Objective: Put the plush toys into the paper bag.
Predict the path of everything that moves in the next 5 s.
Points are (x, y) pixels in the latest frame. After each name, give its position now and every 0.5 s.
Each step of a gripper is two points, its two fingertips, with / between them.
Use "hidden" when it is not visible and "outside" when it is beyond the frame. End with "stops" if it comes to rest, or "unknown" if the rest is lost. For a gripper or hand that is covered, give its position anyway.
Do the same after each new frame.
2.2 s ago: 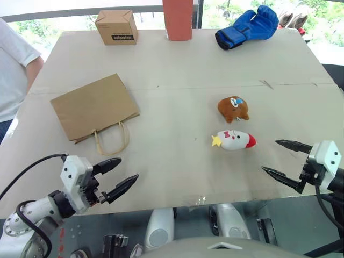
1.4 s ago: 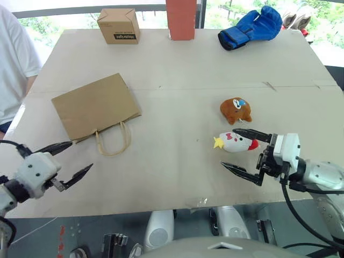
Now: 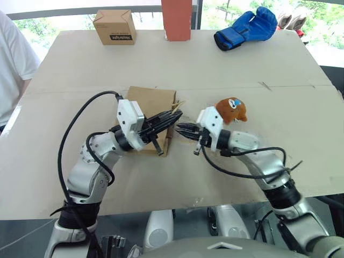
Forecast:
brown paper bag: (149, 121) (152, 120) (143, 116) (144, 114) (147, 115) (153, 117) (158, 123) (158, 129) (156, 129) (167, 124) (160, 126)
white plush toy with red hat: hidden (227, 141) (223, 142) hidden (229, 142) (203, 126) (178, 121) (167, 128) (167, 128) (181, 124) hidden
brown bear plush toy: (230, 110) (230, 110) (230, 110) (230, 110) (230, 110) (230, 110) (230, 110) (229, 110) (220, 108) (188, 103) hidden
left gripper: (181, 111)/(182, 113) (176, 92)/(177, 94) (136, 56)/(138, 58) (149, 74)/(151, 75) (161, 82)/(163, 84) (172, 82)/(173, 83) (170, 83)/(171, 84) (161, 85)/(163, 87) (161, 79)/(163, 81) (170, 75)/(172, 77) (175, 65)/(177, 67)
right gripper: (176, 125)/(175, 130) (153, 126)/(152, 131) (152, 127)/(148, 139) (181, 114)/(171, 135) (225, 127)/(217, 142) (209, 125)/(207, 132) (190, 114)/(187, 125) (195, 110)/(190, 127) (220, 102)/(218, 114) (190, 100)/(189, 107) (177, 107)/(176, 114)

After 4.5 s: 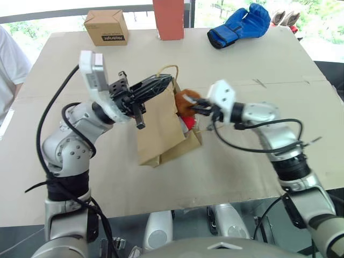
brown paper bag: (167, 124) (160, 126) (153, 128) (150, 128) (144, 130) (145, 124) (146, 120) (153, 117) (165, 112) (168, 113) (165, 113)
white plush toy with red hat: (181, 124) hidden hidden hidden (159, 134) (157, 130) (155, 125) (164, 122) (181, 119) (182, 120) (176, 117)
brown bear plush toy: (188, 103) hidden hidden hidden (159, 119) (155, 115) (151, 110) (160, 107) (175, 105) (176, 106) (172, 104)
left gripper: (170, 75)/(172, 77) (175, 65)/(177, 67) (180, 54)/(182, 57) (170, 76)/(172, 78) (149, 77)/(151, 79) (125, 66)/(127, 69) (112, 62)/(115, 65) (116, 62)/(119, 64) (121, 67)/(128, 72) (127, 97)/(140, 110) (136, 120)/(153, 135)
right gripper: (190, 100)/(189, 107) (177, 107)/(176, 114) (164, 115)/(163, 121) (157, 117)/(156, 123) (169, 118)/(164, 134) (199, 119)/(190, 132) (204, 116)/(197, 119) (187, 96)/(186, 98) (204, 84)/(197, 95) (220, 98)/(210, 123) (200, 117)/(194, 136)

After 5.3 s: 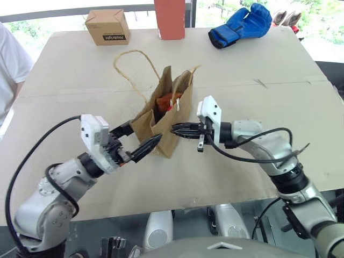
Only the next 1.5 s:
brown paper bag: (163, 112) (173, 111) (181, 111) (185, 110)
left gripper: (138, 120)/(162, 135) (151, 114)/(169, 126) (160, 107)/(169, 116) (168, 102)/(170, 115)
right gripper: (172, 126)/(170, 131) (192, 122)/(186, 135) (225, 114)/(213, 136) (245, 109)/(228, 137)

